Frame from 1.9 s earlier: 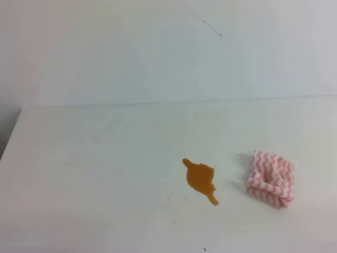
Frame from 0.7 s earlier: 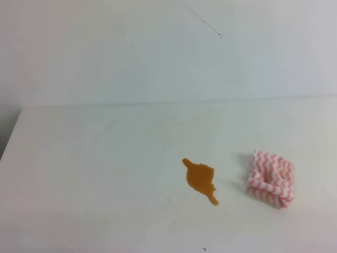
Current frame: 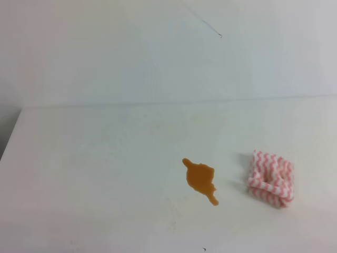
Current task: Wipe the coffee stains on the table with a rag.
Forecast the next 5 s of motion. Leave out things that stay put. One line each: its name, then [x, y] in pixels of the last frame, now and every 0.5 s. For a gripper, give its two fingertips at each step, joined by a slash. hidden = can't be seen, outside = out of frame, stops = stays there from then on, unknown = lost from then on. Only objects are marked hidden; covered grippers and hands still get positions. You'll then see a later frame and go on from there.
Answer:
pink and white striped rag: [271, 179] [271, 179] [271, 179] [271, 179] [271, 179] [271, 179] [271, 179] [271, 179] [265, 168] [233, 160] [175, 173]
robot's right gripper: outside outside outside outside outside outside outside [283, 166]/[305, 157] [268, 167]/[283, 159] [239, 147]/[241, 145] [166, 172]/[168, 170]

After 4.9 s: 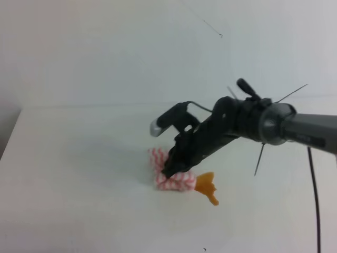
pink and white striped rag: [172, 170] [186, 182] [201, 193] [209, 202] [192, 201] [247, 198] [225, 222] [203, 193] [230, 166] [241, 175] [241, 175]
robot's right gripper: [176, 164]/[178, 163] [190, 179]/[192, 177] [259, 181]/[261, 179] [194, 205]/[196, 204] [172, 200]/[174, 198] [264, 182]/[266, 180] [217, 220]/[219, 218] [183, 186]/[185, 184] [242, 148]/[244, 146] [237, 151]/[256, 144] [284, 60]/[297, 54]

